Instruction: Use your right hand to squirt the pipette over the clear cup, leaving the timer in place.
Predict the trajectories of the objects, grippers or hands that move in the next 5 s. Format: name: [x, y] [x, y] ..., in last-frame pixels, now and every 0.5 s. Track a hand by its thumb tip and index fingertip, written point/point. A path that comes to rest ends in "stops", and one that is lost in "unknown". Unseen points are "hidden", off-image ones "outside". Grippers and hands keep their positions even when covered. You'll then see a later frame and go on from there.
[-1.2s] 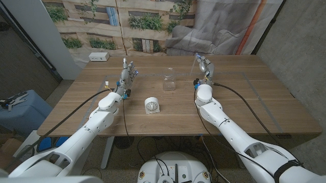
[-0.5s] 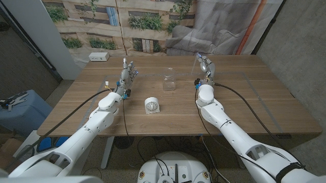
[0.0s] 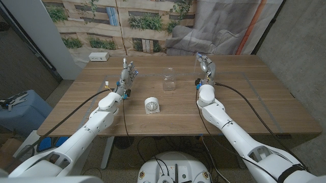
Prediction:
clear plastic pipette: [196, 63] [197, 63] [198, 62] [199, 63] [200, 65] [203, 66] [204, 67] [204, 68] [202, 70] [201, 72] [201, 76]
right robot hand: [198, 55]/[198, 53] [199, 55]/[198, 52] [200, 55]/[199, 52] [200, 55]/[199, 52] [202, 57]/[201, 55] [203, 59]/[203, 57] [204, 61]/[203, 58] [202, 63]/[201, 60] [199, 65]/[198, 63] [197, 68]/[196, 66] [196, 72]/[196, 70]

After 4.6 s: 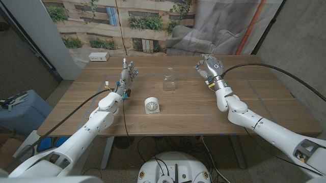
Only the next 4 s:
clear plastic pipette: [201, 73] [201, 77] [201, 80] [201, 81] [201, 83] stops
right robot hand: [196, 68]/[196, 66] [196, 73]/[196, 71] [196, 76]/[196, 74] [196, 78]/[196, 76] [196, 79]/[196, 76] [196, 81]/[196, 75] [195, 82]/[195, 74] [194, 82]/[195, 73] [195, 79]/[196, 70]

